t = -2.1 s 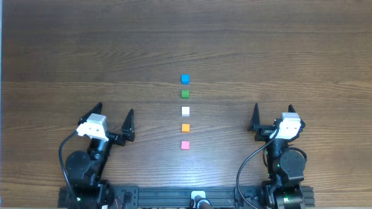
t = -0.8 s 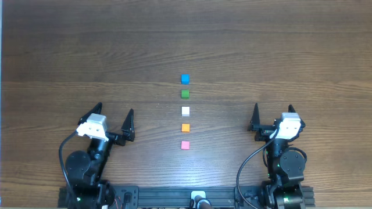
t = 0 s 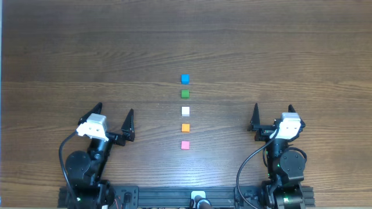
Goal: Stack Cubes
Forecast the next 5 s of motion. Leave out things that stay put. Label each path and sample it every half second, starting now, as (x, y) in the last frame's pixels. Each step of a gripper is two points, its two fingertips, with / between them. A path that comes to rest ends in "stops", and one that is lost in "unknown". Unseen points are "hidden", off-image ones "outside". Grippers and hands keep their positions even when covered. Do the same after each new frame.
left gripper: (101, 103)/(132, 109) (101, 103)/(132, 109) (111, 100)/(147, 102) (121, 96)/(163, 95) (153, 126)/(194, 122) (166, 146)/(204, 140) (169, 147)/(203, 142) (171, 146)/(202, 143) (174, 145)/(198, 144) (178, 145)/(194, 145) (181, 145)/(190, 145)

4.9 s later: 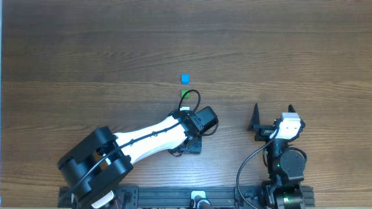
left gripper: (181, 145)/(190, 145) (181, 145)/(189, 145) (181, 144)/(189, 145) (180, 144)/(188, 145) (184, 115)/(193, 114) (181, 106)/(189, 105) stops

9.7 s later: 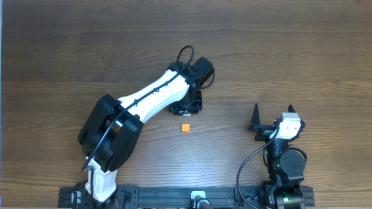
left gripper: (183, 109)/(191, 107) (183, 109)/(191, 107) (183, 109)/(191, 107) (182, 109)/(192, 108) (180, 112)/(191, 110) (181, 122)/(192, 120) (179, 124)/(191, 123) (178, 127)/(190, 125) stops

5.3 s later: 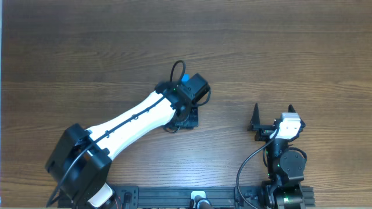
left gripper: (179, 122)/(188, 122) (181, 102)/(190, 100) (181, 104)/(189, 103) stops

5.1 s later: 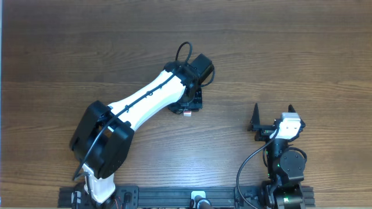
left gripper: (183, 106)/(191, 105) (178, 106)/(196, 104) (171, 104)/(203, 101) (144, 97)/(180, 92) (82, 85)/(117, 78) (79, 100)/(111, 97) (90, 105)/(119, 103) (93, 104)/(121, 102) (91, 103)/(120, 103) (90, 103)/(122, 105) (90, 103)/(123, 105)

